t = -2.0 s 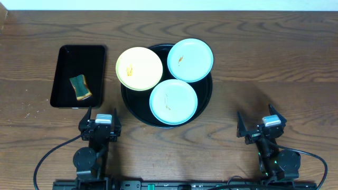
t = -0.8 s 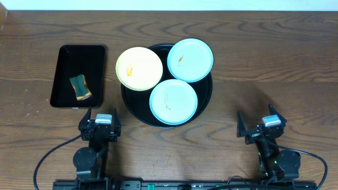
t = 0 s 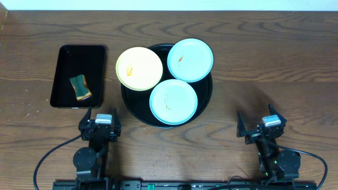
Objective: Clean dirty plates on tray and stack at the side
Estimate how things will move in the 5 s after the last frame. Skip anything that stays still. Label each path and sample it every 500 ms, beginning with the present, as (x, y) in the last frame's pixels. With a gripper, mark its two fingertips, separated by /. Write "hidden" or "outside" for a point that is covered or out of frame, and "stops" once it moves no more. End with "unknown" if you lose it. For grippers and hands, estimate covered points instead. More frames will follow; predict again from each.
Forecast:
robot's left gripper: (92, 107)/(115, 109) (92, 107)/(114, 109) (92, 107)/(114, 109) (95, 107)/(117, 109) (97, 108)/(118, 108) (91, 95)/(113, 95) (89, 90)/(112, 89) (88, 86)/(111, 84) (85, 78)/(108, 76) (94, 79)/(116, 76) (95, 81)/(117, 79)
robot's right gripper: (238, 112)/(267, 105) (238, 112)/(267, 105) (238, 111)/(267, 105) (238, 111)/(267, 105) (240, 109)/(269, 103) (238, 110)/(267, 102) (236, 101)/(265, 91) (227, 81)/(253, 68) (221, 68)/(243, 56) (207, 63)/(226, 54) (206, 66)/(223, 61)

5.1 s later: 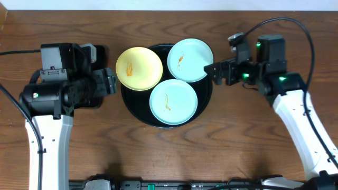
green and yellow sponge: hidden (80, 88) (80, 88) (80, 88) (80, 88) (81, 88) (80, 87) (75, 81) (70, 76) (89, 70) (121, 76)
robot's left gripper: (92, 82)/(114, 78) (70, 81)/(92, 73) (68, 85)/(87, 78) (74, 87)/(88, 82) (75, 86)/(88, 82) (76, 85)/(86, 83) (78, 86)/(86, 84) (82, 87)/(83, 87) (67, 72)/(68, 72) (87, 67)/(88, 67) (120, 73)/(121, 73)
robot's right gripper: (204, 69)/(222, 64) (187, 83)/(207, 77) (188, 85)/(208, 80) (189, 86)/(209, 81) (190, 86)/(210, 81) (190, 86)/(210, 81) (190, 86)/(210, 81) (190, 86)/(211, 81) (190, 86)/(211, 81) (191, 89)/(205, 88) (190, 100)/(199, 100)

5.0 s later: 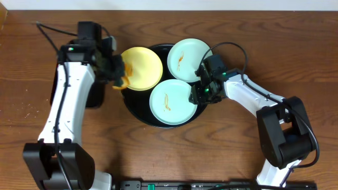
green and yellow sponge: (121, 76) (137, 86) (147, 88) (157, 92) (162, 104) (167, 102) (166, 101) (167, 103) (164, 105) (168, 105) (171, 102)
robot's left gripper: (120, 73)/(121, 73) (136, 82)/(137, 82) (152, 80)/(153, 80) (157, 89)/(158, 89) (161, 102)/(162, 102) (172, 99)/(173, 99) (159, 103)/(160, 103) (170, 93)/(171, 93) (158, 106)/(160, 106) (169, 99)/(170, 98) (165, 105)/(166, 105)
robot's right gripper: (190, 100)/(199, 100) (191, 100)/(194, 100) stops

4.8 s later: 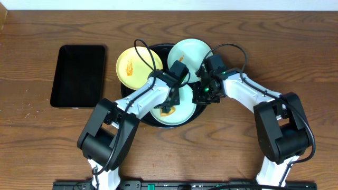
green and yellow sponge: (168, 106) (176, 96) (162, 105) (173, 102) (180, 100) (180, 101) (182, 102) (166, 77) (150, 73) (146, 73) (146, 73)
light blue plate: (173, 102) (173, 102) (173, 102) (173, 103) (173, 103) (170, 100) (165, 102) (168, 92) (178, 75) (180, 72) (188, 78)
robot's left gripper: (163, 104)/(164, 104) (174, 91)/(175, 91) (156, 102)/(157, 103) (183, 98)/(184, 98) (179, 98)/(181, 98) (179, 98)/(180, 98) (182, 100)/(183, 100) (171, 73)/(172, 73) (144, 69)/(145, 69) stops
robot's right gripper: (193, 101)/(193, 101) (194, 101)/(194, 101) (194, 101)/(194, 101) (194, 101)/(194, 101) (188, 100)/(193, 101) (190, 101)/(190, 101) (186, 101)/(186, 101) (189, 91)/(189, 91) (202, 71)/(202, 71) (201, 67)/(201, 67) (204, 70)/(204, 70)

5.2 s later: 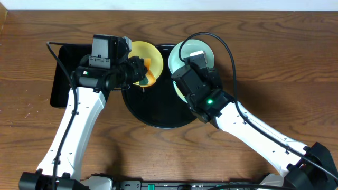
light blue plate: (192, 80) hidden (193, 87) (192, 89) (186, 96) (180, 91) (180, 91) (180, 91) (177, 97) (179, 96) (206, 85)
robot's right gripper: (207, 69)/(207, 69) (200, 74)/(200, 74) (199, 75)/(199, 75) (195, 80)/(195, 80) (200, 76)/(200, 76) (207, 81)/(211, 80) (194, 91)/(207, 91) (192, 92)/(201, 92) (196, 95)/(196, 95) (202, 90)/(202, 90) (229, 75)/(229, 75)

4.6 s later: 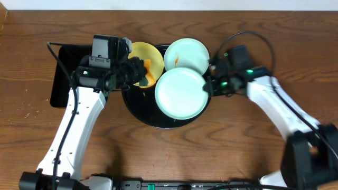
green and yellow sponge: (146, 73) (146, 73) (146, 73) (146, 73) (146, 73) (146, 74) (142, 75) stops
light blue plate: (182, 93) (210, 84) (238, 74) (247, 77) (250, 85) stops
light blue plate: (186, 60) (186, 60) (186, 60) (186, 60) (186, 60) (186, 60) (186, 60) (187, 60) (185, 74) (182, 89) (180, 92)
yellow plate: (140, 64) (140, 64) (140, 64) (140, 64) (140, 64) (140, 64) (140, 64) (140, 64) (141, 63) (144, 60) (145, 59)
robot's left gripper: (144, 71)/(145, 70) (144, 71)/(145, 70) (144, 71)/(145, 70) (144, 71)/(145, 70) (144, 71)/(145, 70) (144, 71)/(145, 71) (140, 73)/(141, 73) (137, 73)/(138, 73) stops
robot's right gripper: (206, 87)/(206, 87) (231, 74)/(231, 74) (261, 75)/(261, 75) (268, 88)/(268, 88) (263, 89)/(279, 98) (233, 68)/(252, 73) (196, 62)/(209, 64) (195, 71)/(201, 72) (195, 88)/(200, 89) (188, 104)/(192, 104) (187, 83)/(196, 83)

